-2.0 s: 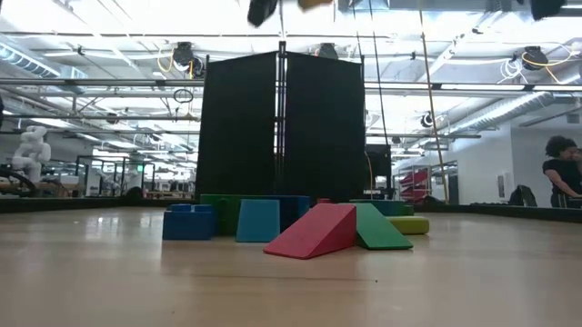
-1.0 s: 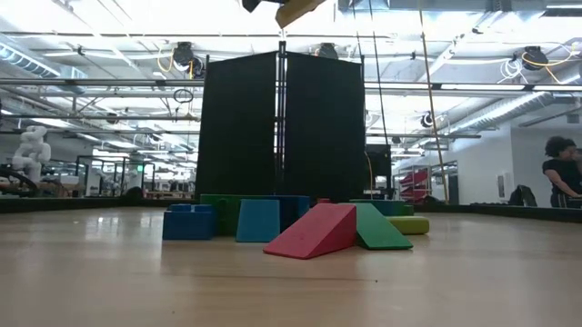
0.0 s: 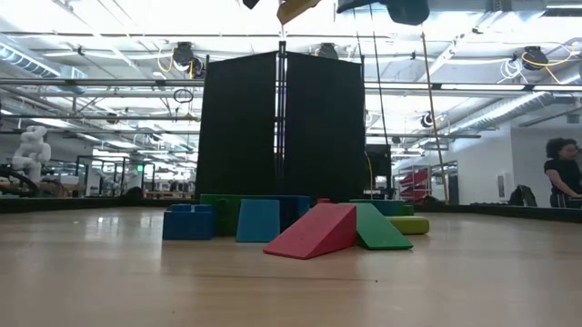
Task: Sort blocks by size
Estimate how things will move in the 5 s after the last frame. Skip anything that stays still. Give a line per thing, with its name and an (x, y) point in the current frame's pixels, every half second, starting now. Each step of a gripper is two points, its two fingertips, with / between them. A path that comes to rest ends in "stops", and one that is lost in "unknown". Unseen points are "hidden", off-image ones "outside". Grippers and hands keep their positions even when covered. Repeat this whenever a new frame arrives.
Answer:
flat yellow block: (300, 6) (316, 15) (437, 52) hidden hidden hidden hidden hidden hidden hidden hidden
green studded brick: (227, 214) (227, 214) (227, 214) (227, 214) (227, 214) (227, 214) (227, 214) (226, 215) (199, 162) hidden hidden
small blue studded brick: (189, 223) (189, 223) (189, 223) (189, 223) (189, 223) (189, 223) (189, 223) (185, 223) (173, 223) stops
robot's left gripper: outside outside (289, 21)/(288, 12) (293, 29)/(294, 20) (278, 77)/(272, 63) (246, 147)/(228, 139) (251, 157)/(237, 149) (247, 191)/(234, 187) (229, 190)/(221, 189) (74, 4)/outside outside
robot's right gripper: outside/(337, 10) outside/(329, 3) (509, 11)/(512, 17) outside outside outside outside outside outside outside outside

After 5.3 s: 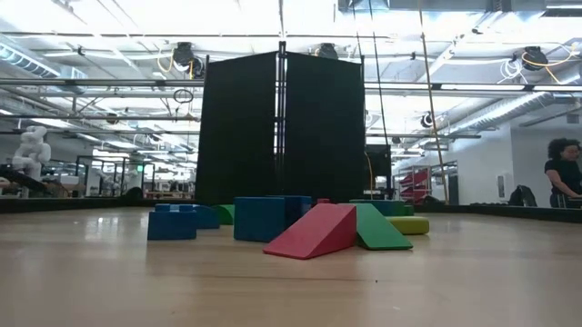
small blue studded brick: (173, 223) (173, 223) (173, 223) (171, 223) (155, 205) (117, 124) hidden hidden hidden hidden hidden
robot's left gripper: outside (69, 23)/outside (197, 114)/(184, 94) (194, 200)/(178, 203) (173, 222)/(163, 224) (86, 58)/(60, 30) outside outside (135, 68)/(65, 42) (209, 152)/(154, 150) (211, 204)/(153, 205)

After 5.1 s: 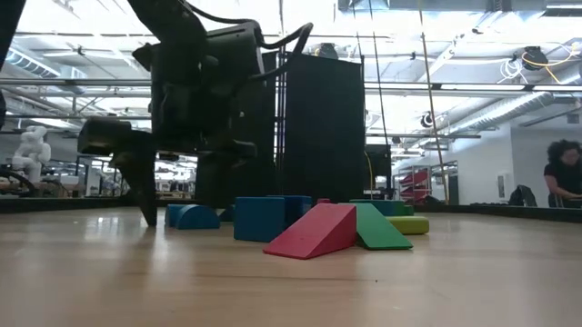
blue arch block: (183, 215) (178, 215) (73, 55) hidden hidden hidden hidden hidden hidden hidden hidden
blue half-round block: (197, 217) (196, 217) (196, 217) (196, 217) (196, 217) (196, 217) (196, 217) (196, 217) (193, 218) (173, 111) hidden
robot's left gripper: (204, 210)/(151, 210) (187, 204)/(166, 203) (85, 40)/(51, 19) outside outside (95, 48)/(89, 14) (200, 116)/(229, 108) (200, 195)/(230, 205) (201, 225)/(216, 226) (208, 106)/(213, 93) outside

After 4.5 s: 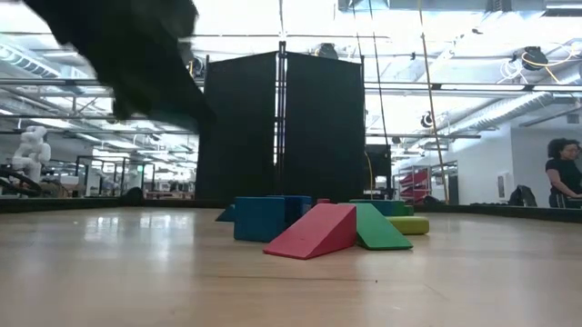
small blue triangular block: (231, 214) (231, 214) (231, 214) (231, 214) (231, 214) (231, 214) (224, 186) (213, 144) hidden hidden hidden
robot's left gripper: (208, 106)/(213, 93) outside outside (142, 12)/outside (237, 124)/(232, 115) (247, 194)/(239, 193) (235, 201)/(232, 198) (152, 28)/(136, 2) outside outside (198, 60)/(188, 29)

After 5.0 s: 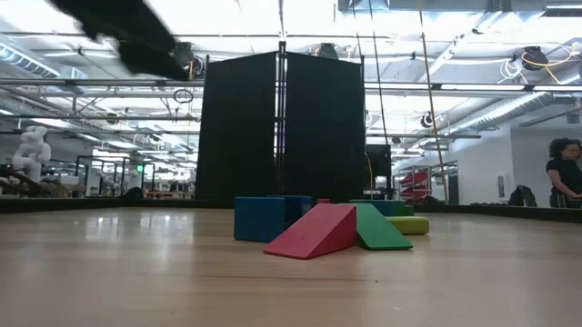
robot's left gripper: (198, 60)/(188, 29) (262, 152)/(256, 147) (258, 216)/(250, 215) (264, 150)/(263, 143) outside outside outside (215, 43)/(190, 1) (267, 103)/(226, 64) (283, 149)/(251, 129) (284, 171)/(257, 158)

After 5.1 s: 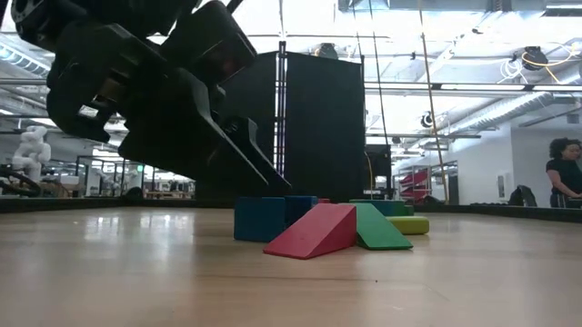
large blue wooden block: (259, 219) (259, 219) (268, 219) (140, 89) hidden hidden hidden hidden hidden hidden hidden
dark blue studded brick: (296, 213) (313, 213) (313, 213) (313, 213) (313, 213) (313, 213) (313, 213) (313, 213) (322, 212) (337, 210) (338, 211)
green wedge block: (377, 227) (378, 227) (378, 227) (378, 227) (378, 227) (378, 227) (378, 227) (378, 227) (386, 228) (406, 231) (417, 233)
robot's left gripper: (285, 172)/(261, 161) (274, 208)/(251, 208) (280, 208)/(278, 206) (201, 101)/(191, 89) outside outside (267, 77)/(260, 57) (311, 145)/(300, 135) (320, 173)/(307, 167) (344, 199)/(342, 200) (341, 166)/(341, 162)

